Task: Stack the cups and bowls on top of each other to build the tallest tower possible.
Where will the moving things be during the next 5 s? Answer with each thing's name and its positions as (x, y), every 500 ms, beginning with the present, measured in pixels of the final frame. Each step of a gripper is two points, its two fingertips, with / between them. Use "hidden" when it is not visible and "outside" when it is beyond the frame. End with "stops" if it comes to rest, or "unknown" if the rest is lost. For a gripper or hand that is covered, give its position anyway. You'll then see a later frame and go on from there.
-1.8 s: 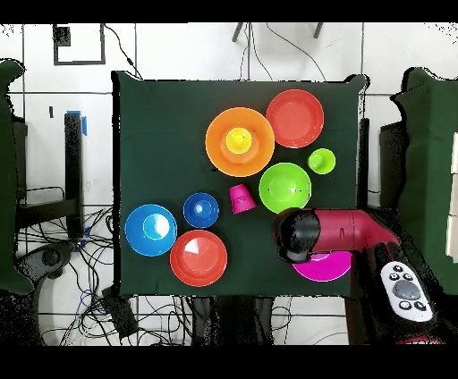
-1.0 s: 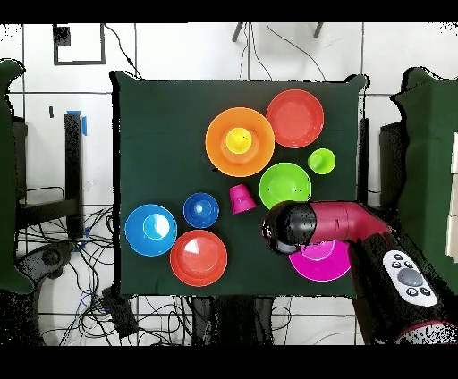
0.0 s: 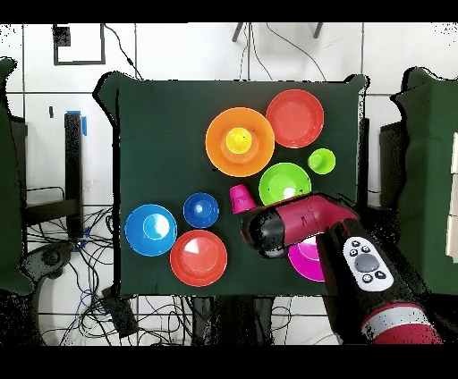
large magenta bowl: (321, 248) (321, 248) (321, 248) (321, 248) (321, 248) (323, 247) (328, 244) (323, 227) (319, 214) (316, 208) (314, 209)
gripper: (271, 234)/(285, 233) (276, 238)/(289, 236) (278, 238)/(291, 236) (280, 237)/(293, 235) (284, 237)/(297, 235) (293, 233)/(293, 233) (296, 233)/(296, 233) (292, 225)/(292, 225) (286, 220)/(286, 220) stops

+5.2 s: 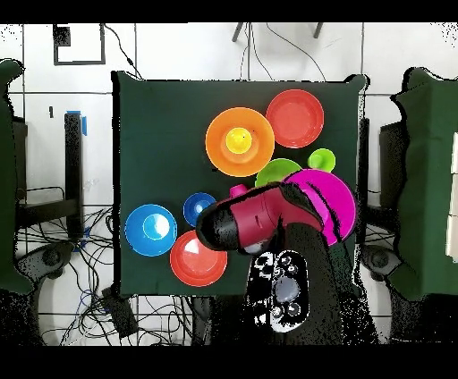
large magenta bowl: (314, 210) (304, 200) (288, 185) (276, 172) (270, 162) (267, 154) (264, 152) (257, 145) (256, 135) (259, 138) (262, 142)
gripper: (280, 220)/(280, 220) (267, 208)/(267, 208) (251, 187)/(251, 187) (242, 169)/(242, 169) (234, 155)/(234, 155) (234, 150)/(234, 150) (230, 151)/(230, 151) (219, 150)/(219, 150) (219, 139)/(219, 139) (224, 144)/(224, 144) (227, 151)/(227, 151)

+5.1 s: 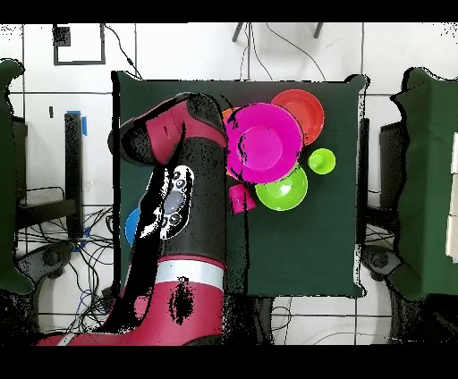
large magenta bowl: (263, 144) (263, 144) (257, 140) (251, 137) (249, 137) (247, 134) (244, 130) (242, 131) stops
gripper: (227, 152)/(227, 152) (228, 152)/(228, 152) (223, 148)/(223, 148) (217, 148)/(217, 148) (218, 149)/(218, 149) (216, 147)/(216, 147) (212, 141)/(212, 141) (211, 140)/(211, 140) (210, 140)/(210, 140) stops

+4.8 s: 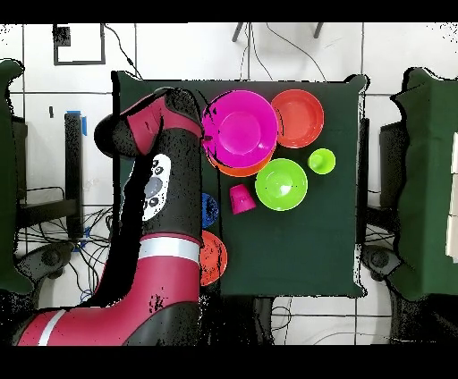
gripper: (209, 138)/(209, 138) (208, 136)/(208, 136) (201, 132)/(213, 130) (199, 128)/(212, 125) (199, 128)/(212, 125) (199, 128)/(212, 125) (191, 143)/(205, 142) (174, 173)/(189, 175) (166, 192)/(180, 198) (178, 199)/(191, 207) (184, 211)/(196, 219)

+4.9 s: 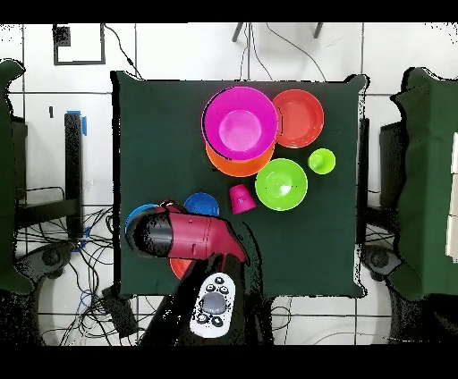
dark blue cup: (201, 210) (201, 210) (201, 210) (201, 210) (201, 210) (201, 210) (201, 210) (201, 210) (201, 210) (198, 208) (186, 207)
gripper: (185, 209)/(197, 217) (176, 220)/(186, 230) (174, 223)/(182, 234) (180, 229)/(187, 240) (172, 233)/(177, 246) (183, 231)/(188, 244) (192, 229)/(196, 242) (195, 227)/(198, 240) (188, 219)/(190, 232) (189, 210)/(191, 223) (176, 214)/(178, 226)

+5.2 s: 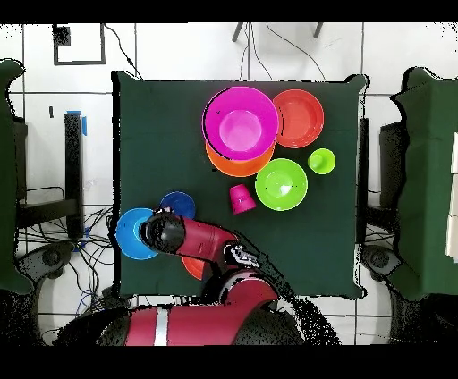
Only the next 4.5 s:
dark blue cup: (177, 208) (174, 209) (160, 213) (159, 212) (169, 195) (182, 172) (185, 158) (173, 155) (158, 158) (141, 166)
light blue bowl: (142, 234) (140, 236) (138, 244) stops
gripper: (167, 216)/(171, 229) (166, 219)/(170, 231) (169, 227)/(169, 227) (172, 223)/(172, 223) (183, 204)/(183, 204) (201, 175)/(201, 175) (198, 166)/(198, 166) (185, 165)/(185, 165) (173, 168)/(173, 168) (154, 178)/(154, 178)

